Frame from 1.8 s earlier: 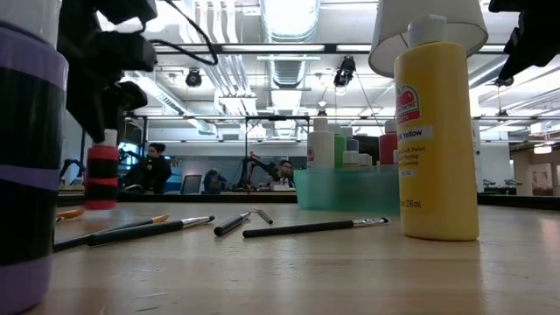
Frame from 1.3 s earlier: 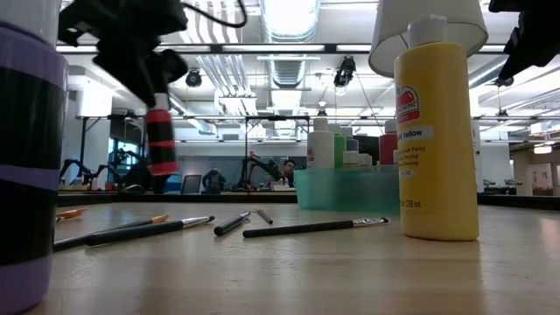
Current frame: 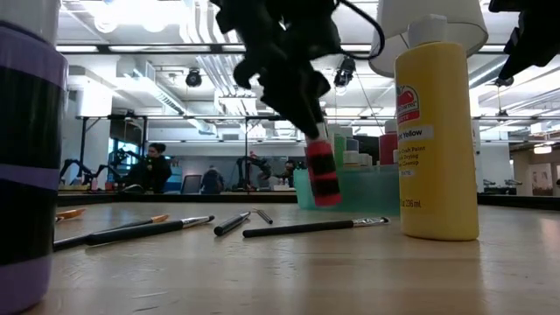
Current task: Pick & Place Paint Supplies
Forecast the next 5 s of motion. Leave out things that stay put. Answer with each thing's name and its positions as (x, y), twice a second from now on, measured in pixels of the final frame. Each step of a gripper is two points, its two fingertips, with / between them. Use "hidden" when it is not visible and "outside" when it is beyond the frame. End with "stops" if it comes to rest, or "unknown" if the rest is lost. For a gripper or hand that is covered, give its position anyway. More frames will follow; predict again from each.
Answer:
red paint bottle with black tape: (322, 164) (326, 177) stops
robot's left gripper: (320, 132)/(313, 130) (323, 146)/(316, 146) (328, 142)/(316, 140) (304, 77)/(290, 70) outside outside outside outside (64, 12)/outside outside outside

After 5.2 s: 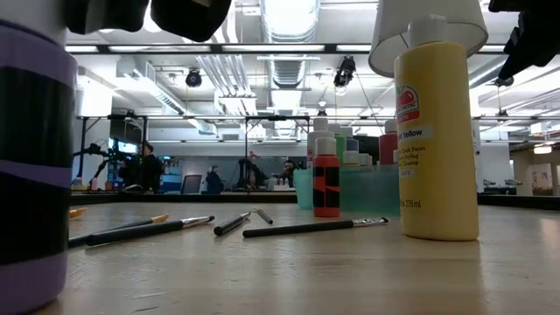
purple paint bottle with black tape: (27, 148) (20, 143) (178, 59) (259, 85) (290, 133) (288, 164) (289, 178) stops
robot's left gripper: outside outside outside (279, 65)/(270, 55) (291, 114)/(289, 110) (294, 140)/(290, 137) (294, 151)/(290, 148) (296, 146)/(289, 142) (270, 32)/(266, 19) outside outside
robot's right gripper: (502, 77)/(502, 77) (502, 77)/(502, 77) (502, 77)/(502, 77) (502, 77)/(502, 77) (502, 77)/(502, 77) (502, 77)/(502, 77) (502, 77)/(502, 77) (502, 77)/(502, 77) (502, 77)/(502, 77) (502, 78)/(502, 78) (484, 54)/(484, 54)

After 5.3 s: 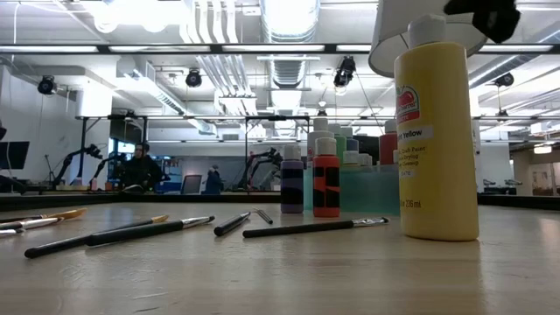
robot's right gripper: (445, 12)/(445, 13) outside outside outside outside (298, 25)/(304, 38) (294, 68)/(303, 83) (311, 96)/(314, 107) (317, 119)/(319, 129) (325, 144)/(326, 151) (326, 153)/(327, 156)

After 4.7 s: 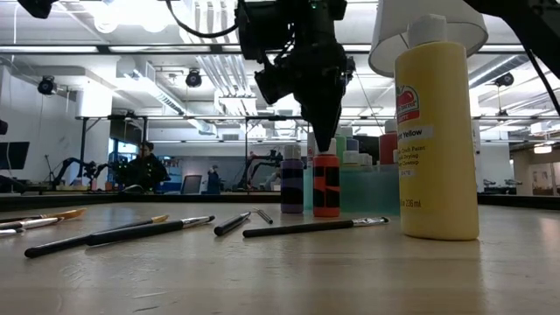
red paint bottle with black tape: (326, 178) (322, 172) (321, 114) (339, 118) (361, 141) (376, 162) (379, 179) (375, 180) stops
robot's right gripper: (325, 149)/(326, 155) (325, 151)/(326, 154) (323, 90)/(323, 96) (362, 81)/(365, 85) (376, 113)/(378, 117) (371, 145)/(374, 147) (378, 161)/(381, 162) (370, 161)/(375, 162) (369, 161)/(376, 162) (360, 136)/(364, 138) (323, 76)/(326, 79)

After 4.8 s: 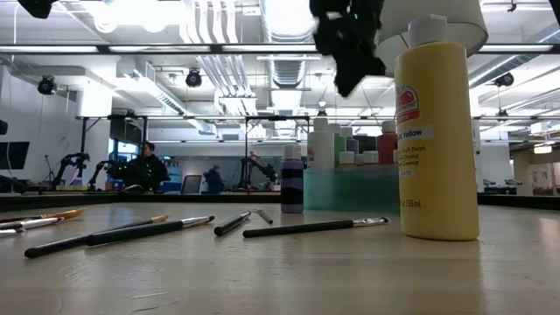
purple paint bottle with black tape: (292, 179) (292, 179) (292, 179) (292, 179) (292, 179) (292, 179) (292, 179) (299, 168) (308, 154) (317, 112) (354, 123)
robot's right gripper: (342, 96)/(345, 98) (296, 77)/(301, 83) (280, 111)/(290, 120) (265, 133)/(276, 138) (273, 147)/(284, 150) (281, 148)/(290, 151) (282, 149)/(291, 153) (288, 156)/(295, 159) (298, 150)/(303, 153) (312, 85)/(316, 91) (368, 95)/(371, 100)

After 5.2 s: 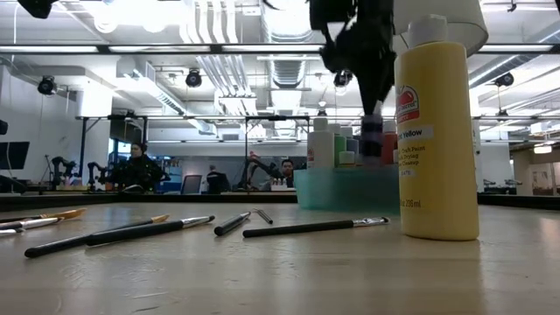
purple paint bottle with black tape: (372, 134) (375, 149) (379, 164) (382, 179) stops
robot's right gripper: (369, 114)/(372, 117) (377, 152)/(380, 153) (385, 160)/(388, 161) (380, 157)/(386, 158) (363, 110)/(369, 115) outside/(344, 2) outside outside outside/(414, 0) (436, 2)/(413, 39) (450, 41)/(431, 63)

